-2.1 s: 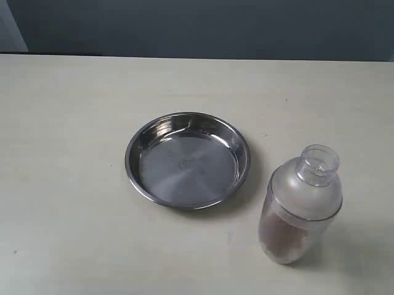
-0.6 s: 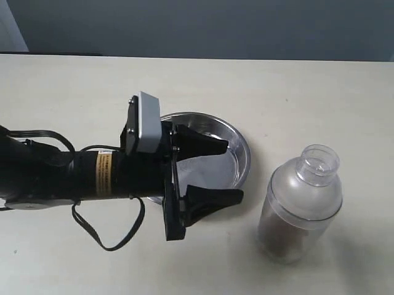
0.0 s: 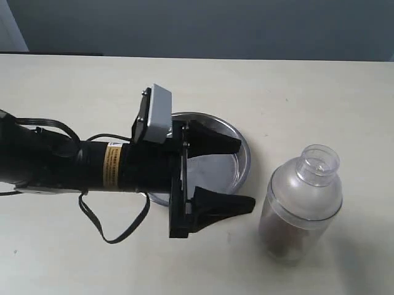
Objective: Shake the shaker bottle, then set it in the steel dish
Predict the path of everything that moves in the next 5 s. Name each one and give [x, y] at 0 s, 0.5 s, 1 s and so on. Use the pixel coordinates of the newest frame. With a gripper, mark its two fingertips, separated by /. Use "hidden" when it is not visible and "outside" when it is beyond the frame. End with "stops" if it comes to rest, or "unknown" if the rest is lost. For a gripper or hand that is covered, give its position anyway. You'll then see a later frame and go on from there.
clear plastic shaker bottle: [300, 206] [300, 206] [300, 206] [308, 207] [311, 200] [313, 199] [314, 201] [315, 203] [317, 205] [319, 203] [323, 203]
robot's left gripper: [244, 147]/[256, 203] [268, 172]/[282, 232] [285, 176]/[302, 235] [297, 185]/[317, 243] [303, 179]/[327, 233] [306, 180]/[331, 235] [306, 180]/[331, 235] [308, 186]/[333, 251] [305, 180]/[332, 243] [317, 177]/[342, 242] [338, 183]/[363, 251]

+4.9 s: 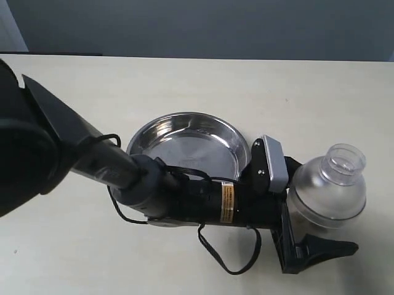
clear plastic shaker bottle: [322, 202] [326, 205] [326, 205] [326, 204] [325, 202] [324, 199] [294, 91] [223, 44] [206, 61] [188, 78] [187, 60]
robot's left gripper: [337, 184]/[361, 252] [340, 186]/[363, 242] [340, 186]/[363, 242] [340, 186]/[363, 242] [339, 184]/[364, 239] [336, 181]/[365, 228] [300, 77]/[338, 115] [227, 11]/[274, 47] [205, 11]/[256, 39] [192, 79]/[235, 108] [175, 96]/[219, 117]

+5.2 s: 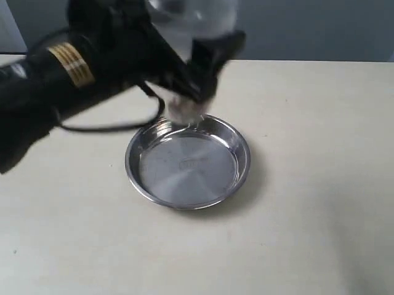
clear plastic shaker bottle: [190, 43] [171, 83] [191, 87] [200, 15] [206, 24] [198, 47] [175, 84] [170, 94] [173, 115] [174, 76] [190, 26]
robot's left gripper: outside/[234, 28] [184, 56]/[233, 83] [170, 83]/[216, 98] outside/[230, 3] [191, 57]/[238, 80] [207, 31]/[258, 60] [199, 1]/[258, 31] outside outside/[248, 23] outside outside/[273, 2]

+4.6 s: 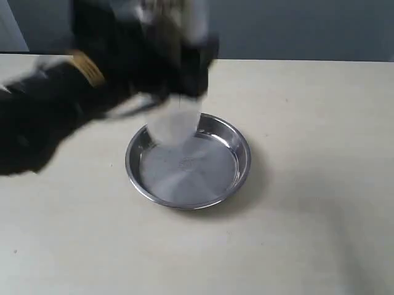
clear plastic shaker bottle: [174, 57] [194, 18] [182, 14] [169, 48] [181, 25] [181, 40] [182, 51] [184, 59] [189, 79] [185, 65] [186, 55]
robot's left gripper: [168, 38]/[221, 56] [213, 50]/[265, 80] [192, 8]/[250, 38] outside/[244, 3] outside outside outside [196, 70]/[246, 102] outside outside [171, 25]/[229, 39]

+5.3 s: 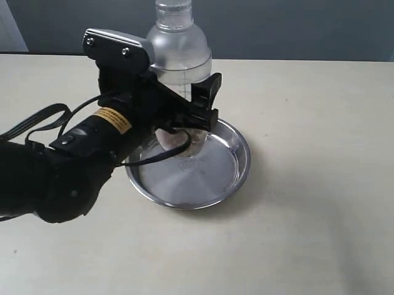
clear plastic shaker bottle: [180, 79] [193, 48] [194, 68] [192, 87] [190, 85] [186, 101] [184, 113] [185, 123] [184, 125] [186, 126] [190, 129]
robot's left gripper: [168, 60]/[220, 74] [182, 37]/[237, 59] [202, 12]/[260, 37] [171, 12]/[228, 30] [185, 67]/[234, 86] [175, 83]/[222, 95] [172, 107]/[215, 121] [175, 108]/[217, 123] [174, 108]/[217, 122] [177, 109]/[219, 124] [177, 106]/[226, 130]

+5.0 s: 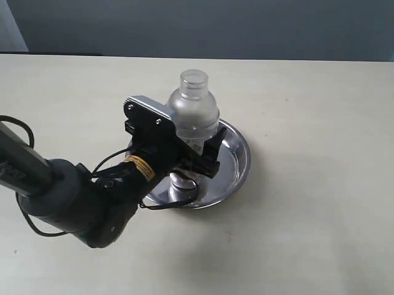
robot's left gripper: [177, 106]/[226, 130] [169, 87]/[222, 109] [165, 64]/[222, 90] [154, 30]/[219, 61] [181, 25]/[186, 27] outside [64, 21]/[65, 21] outside outside outside outside

